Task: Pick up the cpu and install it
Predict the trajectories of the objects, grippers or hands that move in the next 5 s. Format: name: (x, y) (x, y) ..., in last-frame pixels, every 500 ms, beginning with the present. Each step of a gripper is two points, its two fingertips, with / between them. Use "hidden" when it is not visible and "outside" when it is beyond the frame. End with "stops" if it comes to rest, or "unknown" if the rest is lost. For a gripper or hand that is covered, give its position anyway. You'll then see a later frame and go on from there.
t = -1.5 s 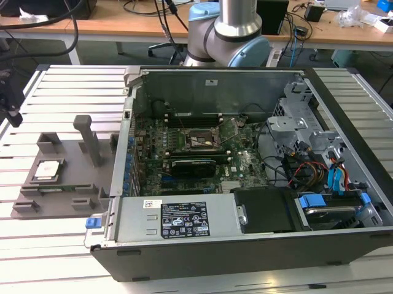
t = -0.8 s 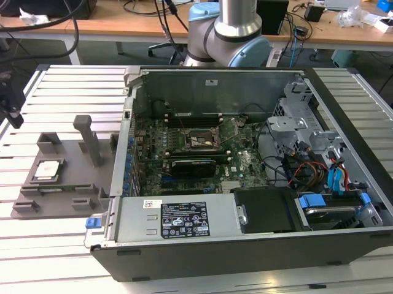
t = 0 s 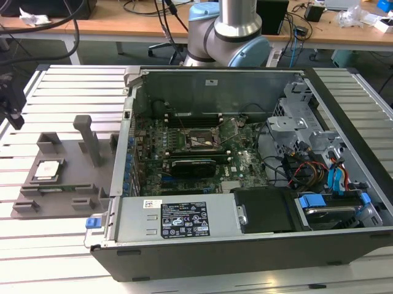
gripper: (20, 130)/outside (20, 130)/outside (20, 131)/outside (21, 131)/outside (21, 132)/outside (22, 133)/outside (23, 134)/outside (23, 135)/outside (25, 137)/outside (29, 140)/outside (30, 141)/outside

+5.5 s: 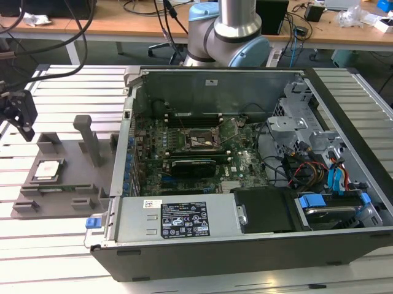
gripper: (30, 141)/outside (31, 142)/outside (31, 142)/outside (31, 143)/outside (32, 143)/outside (32, 144)/(0, 145) (33, 145)/(1, 146) (33, 146)/(1, 147) (34, 147)/(2, 148) (36, 148)/(4, 149) (38, 151)/(7, 152)

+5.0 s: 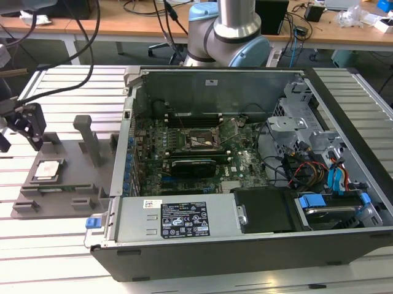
gripper: (38, 151)/(7, 152) (41, 152)/(10, 154) (43, 154)/(13, 156) (46, 157)/(16, 158) (47, 158)/(17, 159) (48, 158)/(18, 160) (49, 159)/(19, 161) (50, 160)/(20, 162) (51, 161)/(21, 163) (53, 163)/(24, 164) (54, 163)/(25, 165)

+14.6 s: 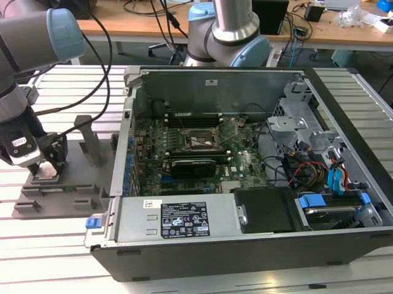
square silver CPU: (48, 169) (47, 167) (45, 166) (45, 165) (45, 165) (44, 164) (43, 163) (42, 162) (41, 161) stops
gripper: (59, 173)/(38, 175) (58, 171)/(36, 173) (58, 170)/(35, 172) (57, 170)/(35, 172) (57, 170)/(35, 171) (56, 169)/(34, 171) (56, 168)/(33, 169) (55, 167)/(33, 168) stops

